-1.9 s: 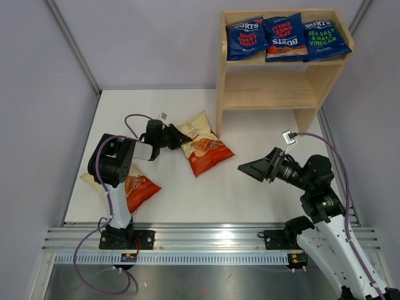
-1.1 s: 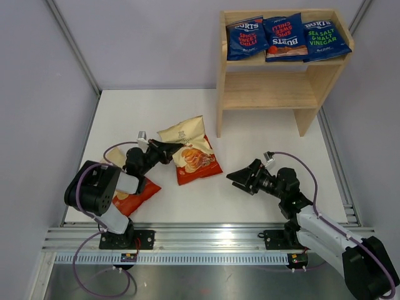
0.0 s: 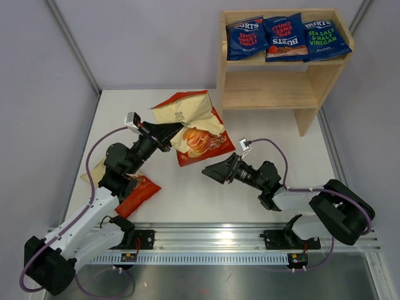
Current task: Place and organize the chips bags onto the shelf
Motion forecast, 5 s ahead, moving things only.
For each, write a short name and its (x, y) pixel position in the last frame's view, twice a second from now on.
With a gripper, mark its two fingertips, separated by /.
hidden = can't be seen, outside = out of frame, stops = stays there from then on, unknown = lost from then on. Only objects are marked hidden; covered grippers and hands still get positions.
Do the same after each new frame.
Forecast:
cream and red cassava chips bag: (194, 127) (203, 127) (207, 127) (211, 127) (209, 125) (216, 123) (250, 119) (276, 113) (292, 93) (290, 83) (293, 86)
robot's left gripper: (183, 122)/(183, 122) (196, 123)/(196, 123) (192, 123)/(192, 123) (192, 127)/(192, 127) (190, 125)/(190, 125) (192, 134)/(189, 123) (159, 138)/(167, 127) (150, 149)/(166, 143) (141, 152)/(161, 152) (139, 157)/(160, 159) (138, 158)/(158, 160)
robot's right gripper: (203, 170)/(206, 167) (202, 158)/(206, 153) (212, 151)/(214, 144) (223, 147)/(223, 141) (217, 140)/(220, 140) (224, 141)/(226, 142) (253, 138)/(253, 141) (277, 128)/(276, 132) (292, 97)/(291, 102) (294, 95)/(293, 100) (297, 94)/(294, 106)

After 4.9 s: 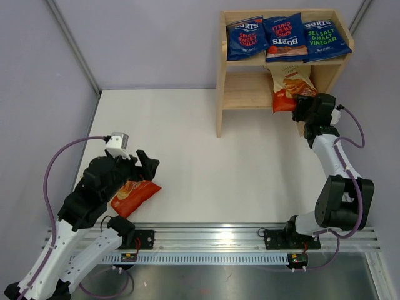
cream and red cassava chips bag: (122, 182) (122, 182) (122, 182) (122, 182) (122, 182) (122, 182) (122, 182) (123, 181) (127, 176) (135, 174) (151, 166)
robot's left gripper: (138, 158)/(158, 160) (138, 159)/(158, 161) (137, 160)/(157, 162) (137, 160)/(157, 162) (130, 161)/(152, 159) (105, 168)/(126, 154) (89, 188)/(100, 167) (101, 199)/(108, 178) (112, 180)/(113, 176) (119, 173)/(119, 173) (139, 160)/(139, 160)
robot's right gripper: (296, 95)/(294, 106) (298, 97)/(295, 110) (300, 98)/(298, 104) (302, 92)/(298, 105) (304, 97)/(301, 117) (290, 101)/(298, 119) (269, 124)/(279, 130) (263, 125)/(271, 129) (263, 124)/(270, 127) (219, 156)/(227, 161) (194, 169)/(204, 175)

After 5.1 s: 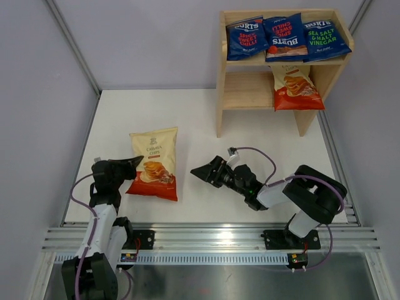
cream and red cassava chips bag: (154, 164) (160, 150) (170, 149) (178, 156) (178, 164) (166, 147) (162, 131) (172, 129) (181, 132) (196, 132) (242, 129)
robot's left gripper: (142, 156)/(142, 156) (147, 141)/(147, 141) (156, 139)/(154, 134) (168, 143)/(172, 146) (172, 163)/(173, 165) (162, 148)/(162, 149) (150, 134)/(150, 134) (164, 129)/(164, 129) (173, 133)/(173, 133) (176, 134)/(174, 133) (159, 151)/(171, 145)
robot's right gripper: (192, 170)/(201, 175) (173, 175)/(179, 173) (174, 176)/(175, 173) (191, 187)/(191, 183) (200, 190)/(201, 185) (212, 178)/(217, 163) (202, 164)/(204, 157) (197, 158)/(195, 148) (201, 157)/(200, 148) (210, 153)/(211, 151) (248, 151)/(248, 152)

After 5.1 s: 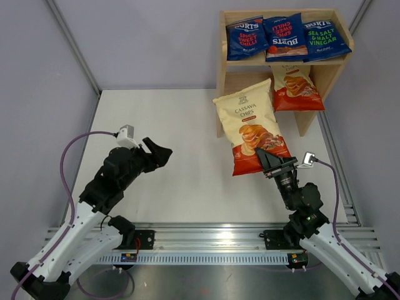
cream and red cassava chips bag: (251, 128) (262, 115) (264, 98) (253, 84) (247, 80) (246, 81) (247, 82) stops
robot's left gripper: (157, 154)/(171, 150) (145, 153)/(162, 151) (136, 158)/(157, 163) (141, 166)/(160, 174) (142, 165)/(161, 175) (142, 167)/(160, 178) (137, 164)/(156, 173) (131, 162)/(153, 165) (120, 160)/(145, 159) (115, 163)/(140, 162) (118, 162)/(142, 162)
robot's right gripper: (256, 147)/(256, 149) (266, 136)/(267, 140) (268, 109)/(269, 114) (254, 88)/(254, 95) (246, 89)/(246, 96) (241, 90)/(244, 105) (244, 97)/(249, 117) (246, 102)/(257, 118) (267, 138)/(290, 143) (288, 156)/(314, 159) (289, 159)/(314, 162)

